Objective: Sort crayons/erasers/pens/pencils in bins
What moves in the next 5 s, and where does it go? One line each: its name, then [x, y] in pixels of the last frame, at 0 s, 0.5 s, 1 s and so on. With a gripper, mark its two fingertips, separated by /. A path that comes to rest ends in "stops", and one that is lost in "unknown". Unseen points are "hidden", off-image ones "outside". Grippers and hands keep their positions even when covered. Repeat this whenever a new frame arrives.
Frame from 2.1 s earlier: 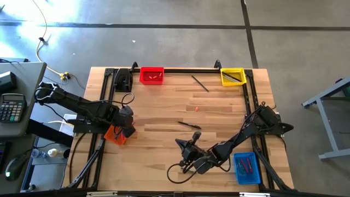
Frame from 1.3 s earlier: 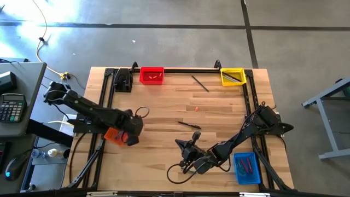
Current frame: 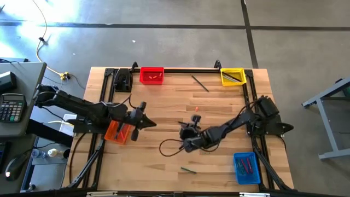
robot's left gripper: [156, 125]/[156, 125] [159, 121]/[159, 121] [161, 116]/[161, 116] [161, 117]/[161, 117] [161, 117]/[161, 117] [161, 117]/[161, 117] [161, 118]/[161, 118] [161, 117]/[161, 117] [161, 117]/[161, 117] [161, 115]/[161, 115] [162, 108]/[162, 108]
robot's right gripper: [182, 124]/[182, 124] [178, 128]/[178, 128] [188, 127]/[188, 124] [190, 125]/[190, 123] [197, 116]/[197, 116] [220, 84]/[221, 84] [234, 77]/[234, 76] [236, 76]/[236, 75] [235, 76]/[236, 72] [222, 75]/[222, 75] [207, 87]/[207, 87]

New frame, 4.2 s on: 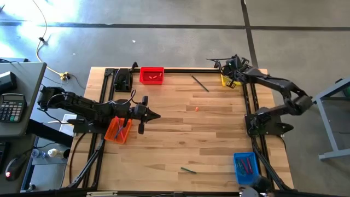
small orange eraser: [196, 109] [196, 109] [196, 109] [196, 109] hidden hidden [188, 108] [178, 105] [177, 105] stops
robot's left gripper: [161, 117]/[161, 117] [161, 113]/[161, 113] [164, 104]/[164, 104] [166, 105]/[166, 105] [166, 106]/[166, 106] [166, 109]/[166, 109] [166, 112]/[166, 113] [171, 108]/[172, 111] [172, 103]/[173, 104] [174, 106]/[175, 107] [175, 106]/[175, 106]
robot's right gripper: [233, 73]/[235, 70] [214, 79]/[214, 79] [205, 96]/[205, 96] [199, 112]/[199, 108] [198, 111]/[197, 107] [197, 111]/[197, 110] [190, 109]/[190, 109] [179, 103]/[179, 103] [177, 105]/[177, 105] stops

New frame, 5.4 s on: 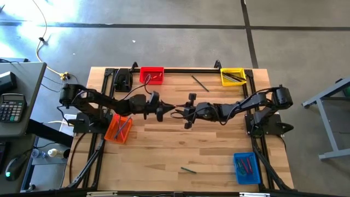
small orange eraser: [174, 106] [162, 85] hidden hidden hidden hidden [154, 73] stops
robot's left gripper: [175, 106]/[175, 106] [163, 86]/[163, 86] [152, 73]/[152, 73] [156, 72]/[157, 72] [156, 66]/[158, 68] [160, 73]/[161, 74] [160, 83]/[160, 83] [160, 87]/[160, 87] stops
robot's right gripper: [176, 110]/[176, 107] [176, 111]/[177, 105] [176, 108]/[176, 107] [175, 110]/[175, 110] [177, 107]/[177, 107] [178, 107]/[178, 107] [178, 106]/[178, 106] [180, 94]/[180, 94] [188, 82]/[188, 82] [194, 84]/[195, 82] [203, 87]/[206, 84]

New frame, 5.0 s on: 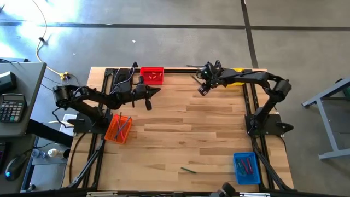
dark pencil: [200, 84] [200, 84] [200, 84] [194, 90] [187, 97] [176, 105] [174, 111] [174, 113] [173, 111] [171, 110] [170, 102]
robot's left gripper: [160, 89]/[161, 89] [160, 89]/[161, 89] [161, 89]/[161, 89] [163, 97]/[163, 97] [168, 102]/[168, 107] [169, 106]/[169, 111] [170, 107]/[170, 111] [171, 107]/[171, 109] [170, 107]/[169, 108] [169, 107]/[168, 107] [166, 102]/[166, 102]
robot's right gripper: [203, 87]/[206, 84] [206, 92]/[208, 90] [207, 92]/[208, 91] [206, 94]/[206, 94] [197, 103]/[198, 103] [187, 112]/[187, 111] [183, 117]/[184, 117] [183, 120]/[183, 119] [182, 119]/[182, 118] [181, 120]/[181, 115] [191, 110]/[192, 107]

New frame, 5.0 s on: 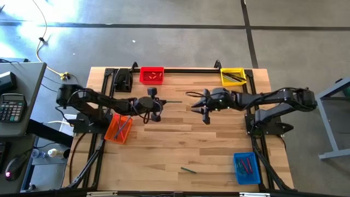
dark pencil: [170, 102] [159, 103] [136, 119] [132, 122] [128, 125] [124, 127] stops
robot's left gripper: [166, 102]/[166, 102] [156, 105]/[156, 106] [132, 124]/[133, 124] [126, 127]/[126, 127] [124, 130]/[124, 130] [120, 131]/[123, 134] [138, 127]/[139, 130] [162, 124]/[162, 125] [165, 108]/[165, 108] stops
robot's right gripper: [191, 110]/[192, 107] [193, 100]/[193, 100] [193, 98]/[193, 98] [193, 95]/[193, 95] [193, 95]/[193, 95] [193, 95]/[193, 95] [193, 95]/[193, 95] [190, 96]/[190, 96] [186, 120]/[186, 120] [181, 154]/[182, 151] [190, 176]/[192, 170]

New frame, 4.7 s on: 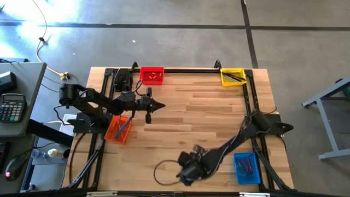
robot's left gripper: [165, 106]/[165, 106] [164, 108]/[164, 108] [163, 109]/[163, 109] [163, 109]/[163, 109] [163, 109]/[163, 109] [163, 109]/[163, 109] [163, 109]/[163, 109] [162, 110]/[162, 110] [158, 112]/[158, 112] [141, 120]/[141, 120] [135, 116]/[135, 116]
robot's right gripper: [185, 166]/[187, 160] [190, 176]/[193, 170] [192, 171]/[193, 169] [194, 170]/[194, 169] [204, 168]/[205, 167] [232, 172]/[233, 171] [246, 172]/[246, 172] [244, 171]/[247, 169] [212, 149]/[212, 149] [193, 127]/[193, 127] [193, 124]/[193, 124]

